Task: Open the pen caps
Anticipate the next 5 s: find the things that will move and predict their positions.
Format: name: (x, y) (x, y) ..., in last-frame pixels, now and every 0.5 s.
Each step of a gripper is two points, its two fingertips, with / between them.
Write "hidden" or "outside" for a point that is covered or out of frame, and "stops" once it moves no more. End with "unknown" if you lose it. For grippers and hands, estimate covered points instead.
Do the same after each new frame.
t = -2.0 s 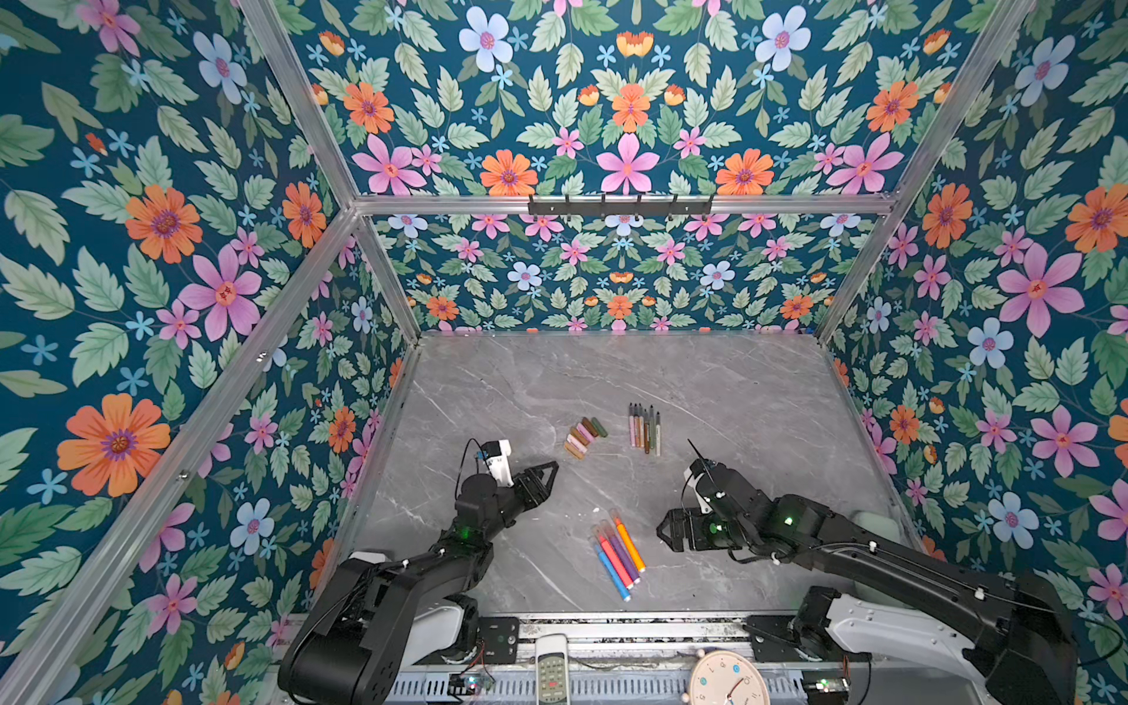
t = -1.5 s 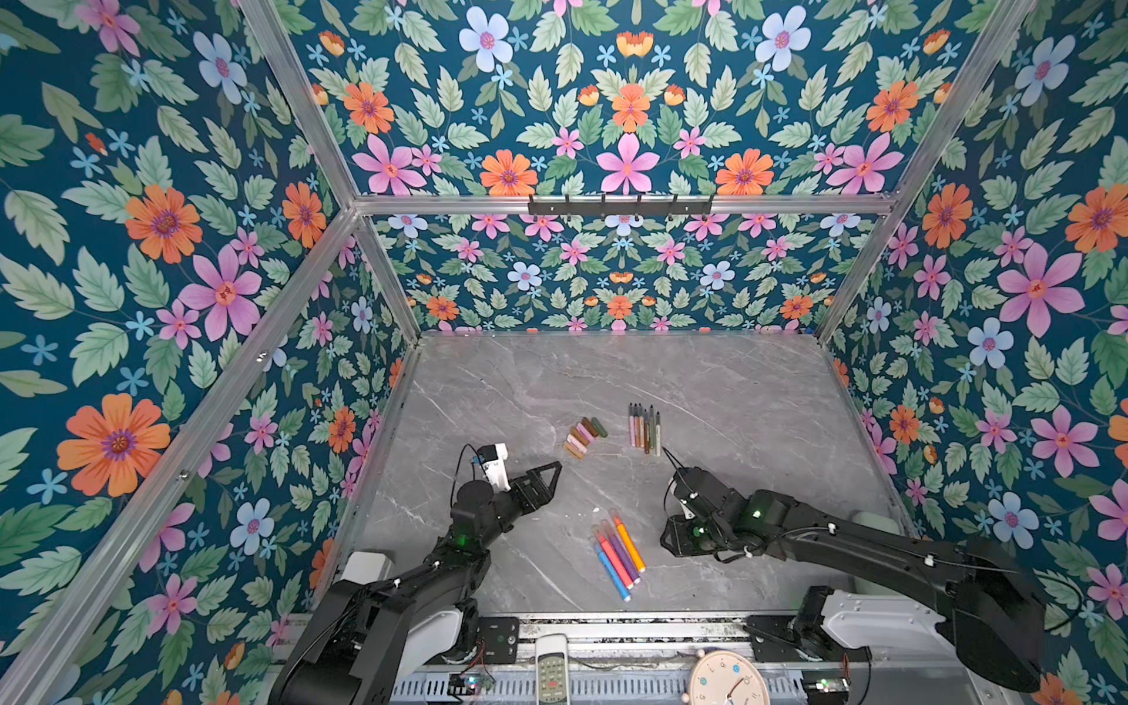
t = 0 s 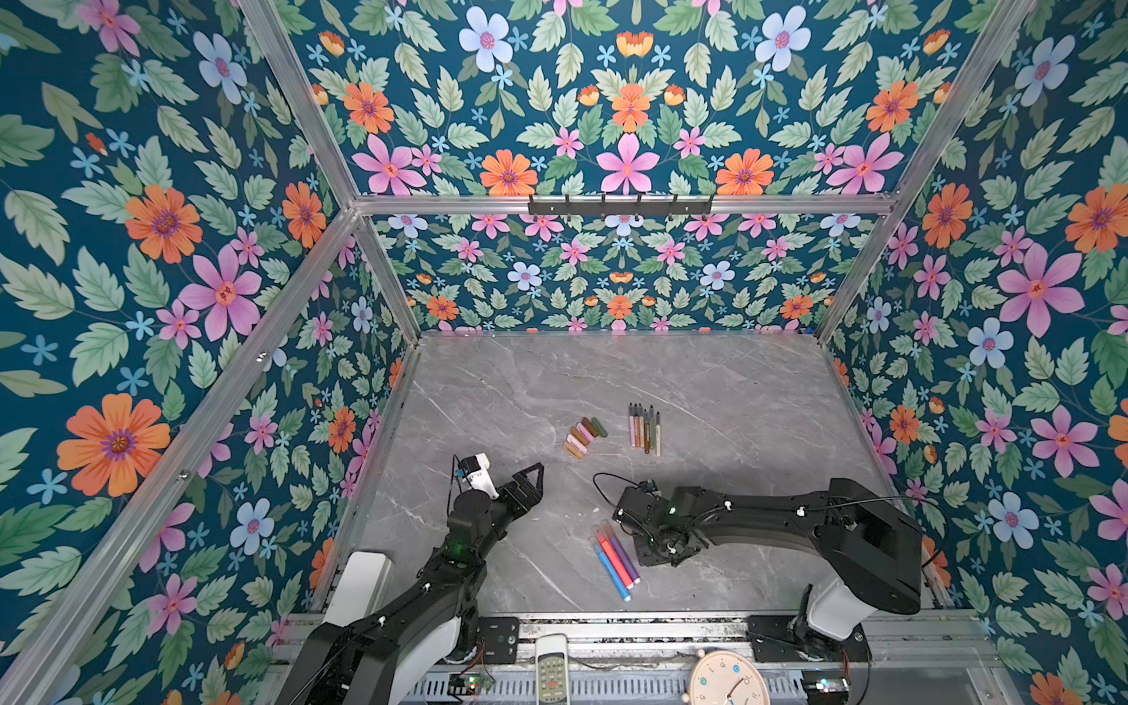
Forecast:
orange pen: hidden hidden (647, 534) (613, 521) (597, 515) stops
translucent cap of orange pen: (615, 518) hidden hidden (592, 490) stops
robot's left gripper: (516, 483)/(541, 467) (516, 479)/(541, 464) (534, 478)/(553, 470) (574, 475)/(584, 474) (584, 472)/(588, 472) stops
robot's right gripper: (650, 553)/(660, 551) (654, 550)/(661, 549) (650, 543)/(656, 542) (612, 536)/(617, 534) (596, 527)/(601, 524) (599, 525)/(604, 522) (595, 518)/(599, 517) (594, 516)/(599, 514) (590, 531)/(607, 523) (589, 528)/(593, 526) (589, 519)/(593, 518)

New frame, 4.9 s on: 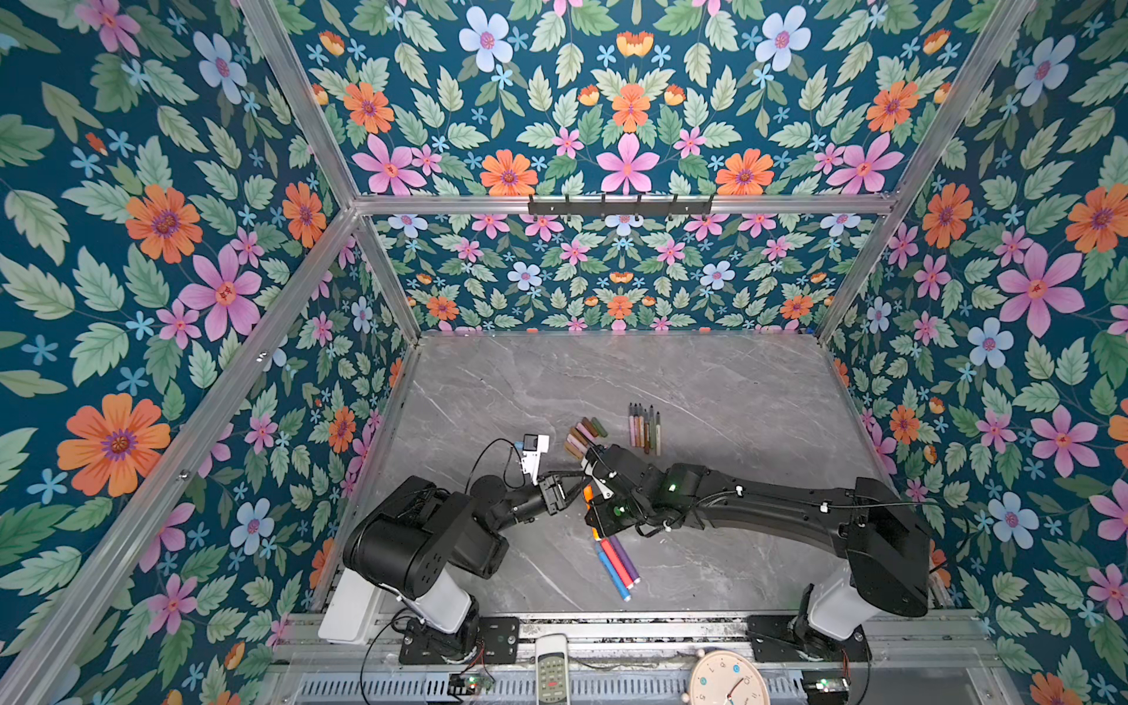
orange pen: (594, 516) (594, 516) (594, 516) (594, 516) (594, 516) (596, 515) (596, 515) (596, 515) (602, 529) (604, 532) (605, 540)
robot's left gripper: (588, 474)/(591, 474) (590, 475)/(591, 475) (589, 474)/(591, 475) (589, 474)/(591, 474) (590, 474)/(591, 475) (589, 474)/(591, 474) (590, 474)/(591, 475) (590, 475)/(591, 475) (591, 493)/(592, 493) (587, 498)/(588, 497) (586, 473)/(586, 472)
robot's right gripper: (588, 519)/(592, 517) (591, 520)/(595, 518) (591, 522)/(596, 520) (592, 522)/(597, 520) (591, 521)/(595, 519) (598, 513)/(615, 507) (589, 515)/(605, 510) (587, 514)/(595, 512) (597, 542)/(600, 540) (598, 546)/(602, 544) (598, 528)/(602, 527)

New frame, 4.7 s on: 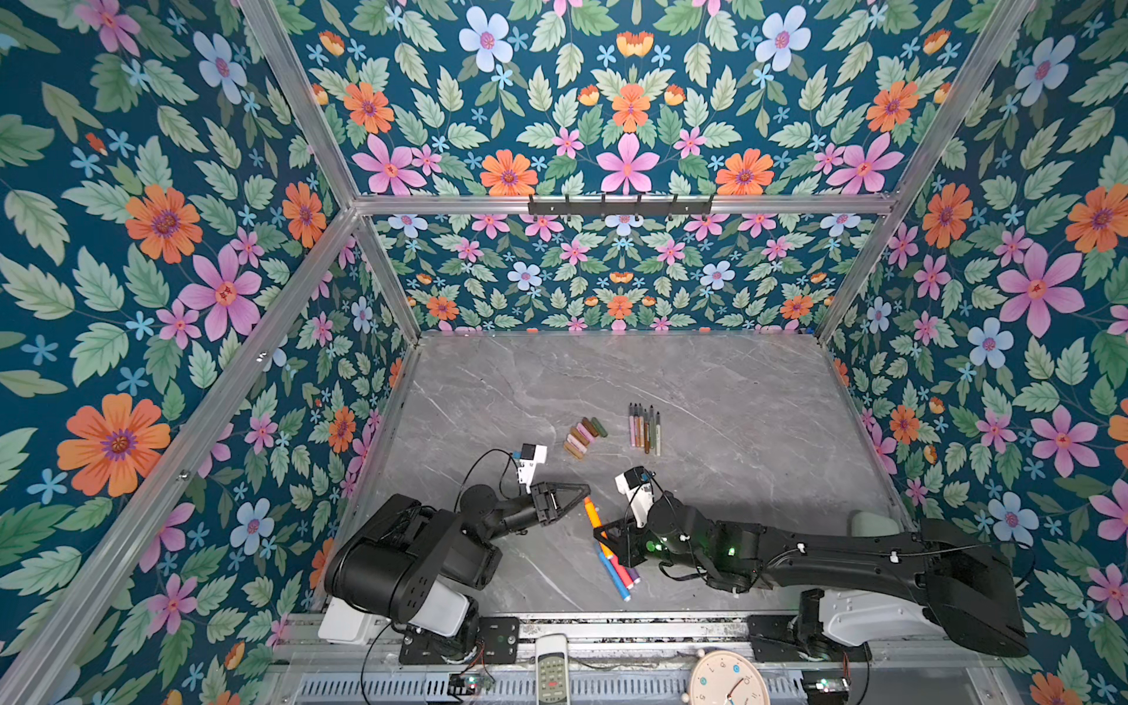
orange pen: (601, 529) (608, 547) (638, 547) (682, 534) (696, 541) (701, 541) (705, 538) (691, 474) (679, 431) (674, 426) (670, 428)
translucent cap of orange pen: (587, 495) (571, 459) (558, 447) (557, 463) (571, 465) (573, 459) stops
robot's left gripper: (586, 487)/(586, 486) (565, 437)/(566, 436) (558, 430)/(560, 428) (556, 472)/(560, 470) (567, 467)/(570, 464) (563, 461)/(567, 458) (559, 465)/(567, 457) (554, 482)/(561, 477) (556, 473)/(563, 469) stops
robot's right gripper: (595, 537)/(599, 536) (604, 565)/(607, 564) (636, 551)/(639, 550) (682, 544)/(685, 543) (695, 550)/(699, 550) (698, 551)/(702, 551) (701, 545)/(705, 545) (696, 477)/(699, 480) (675, 428)/(678, 430) (674, 432)/(678, 433) (664, 427)/(677, 434)

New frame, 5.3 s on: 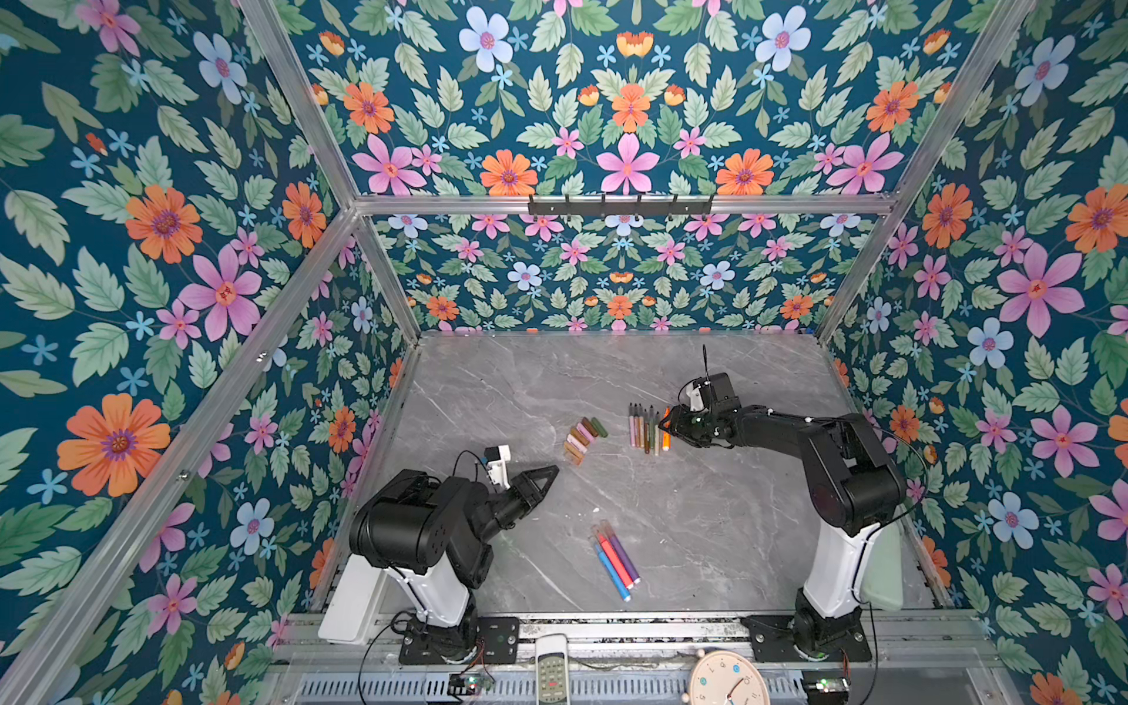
purple pen: (624, 555) (624, 555) (624, 555) (624, 555) (624, 555) hidden hidden (641, 516) (644, 516) stops
translucent cap of purple pen: (608, 529) (608, 529) (608, 529) (608, 529) (608, 529) (608, 529) hidden (631, 488) (635, 487) (641, 484) (644, 486)
robot's left gripper: (551, 474)/(556, 469) (551, 474)/(556, 469) (549, 472)/(554, 467) (548, 465)/(554, 461) (545, 468)/(556, 463) (545, 468)/(556, 464) (555, 475)/(569, 470) (606, 471)/(619, 469) (626, 481)/(635, 475) (633, 477)/(639, 470) (643, 479)/(649, 476)
robot's right gripper: (661, 425)/(675, 432) (664, 431)/(679, 438) (646, 506)/(665, 504) (637, 554)/(656, 546) (629, 565)/(645, 558) (630, 566)/(641, 562) (637, 561)/(644, 559) (643, 540)/(648, 538) (645, 527)/(650, 526) stops

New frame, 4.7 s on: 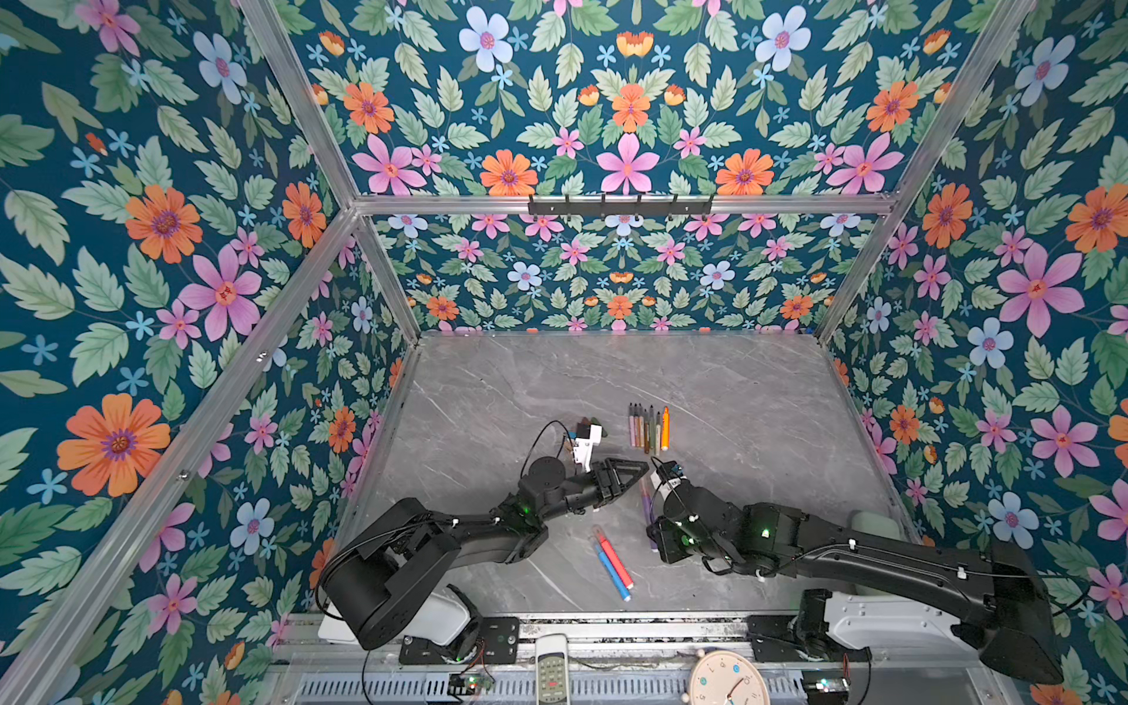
purple pen: (649, 515) (652, 518) (658, 522) (665, 523) (667, 521) (666, 520) (668, 521) (665, 519) (666, 517) (673, 513) (677, 512)
robot's left gripper: (640, 473)/(647, 467) (643, 482)/(653, 478) (650, 481)/(659, 478) (661, 479)/(664, 478) (663, 479)/(666, 478) (662, 477)/(668, 476) (667, 479)/(669, 479) (662, 478)/(665, 477) (662, 473)/(665, 473) (662, 469)/(665, 468) (672, 466)/(675, 465)
robot's right gripper: (648, 532)/(653, 531) (649, 531)/(654, 529) (657, 532)/(662, 531) (662, 536)/(666, 534) (659, 538)/(672, 533) (658, 536)/(662, 534) (662, 535)/(666, 534) (661, 536)/(668, 534) (664, 535)/(667, 533) (671, 541)/(684, 536) (673, 523)/(687, 521)

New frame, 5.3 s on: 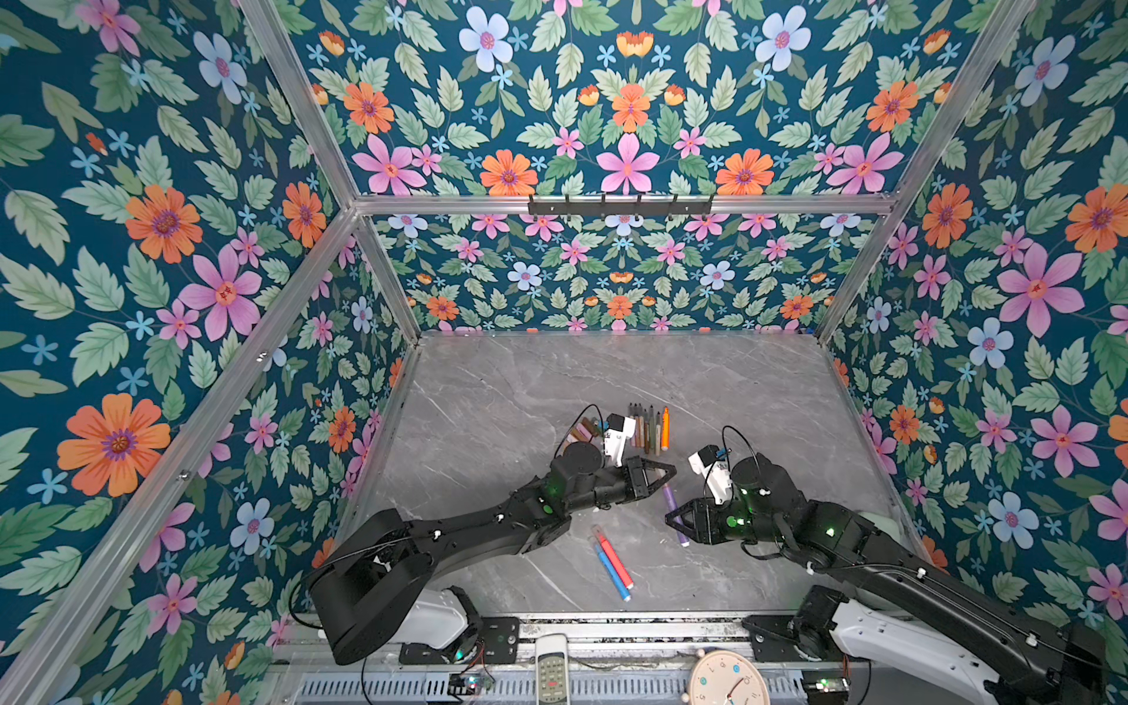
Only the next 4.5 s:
purple pen: (677, 513) (666, 515) (697, 519) (724, 521) (733, 520) (733, 521) (732, 522) (730, 523) (728, 523) (725, 498)
translucent cap of purple pen: (666, 481) (661, 479) (616, 472) (582, 472) (575, 473) stops
robot's left gripper: (673, 472)/(675, 471) (665, 468)/(667, 466) (610, 437)/(612, 435) (578, 469)/(581, 467) (570, 471)/(573, 469) (572, 466)/(575, 463) (566, 466)/(573, 459) (553, 450)/(561, 444) (519, 477)/(531, 474) (509, 478)/(522, 475)
robot's right gripper: (665, 518)/(675, 517) (659, 518)/(662, 518) (677, 541)/(681, 542) (721, 526)/(725, 527) (724, 527)/(728, 528) (724, 527)/(729, 528) (723, 528)/(728, 529) (722, 528)/(726, 529) (720, 529)/(724, 529) (721, 514)/(726, 515)

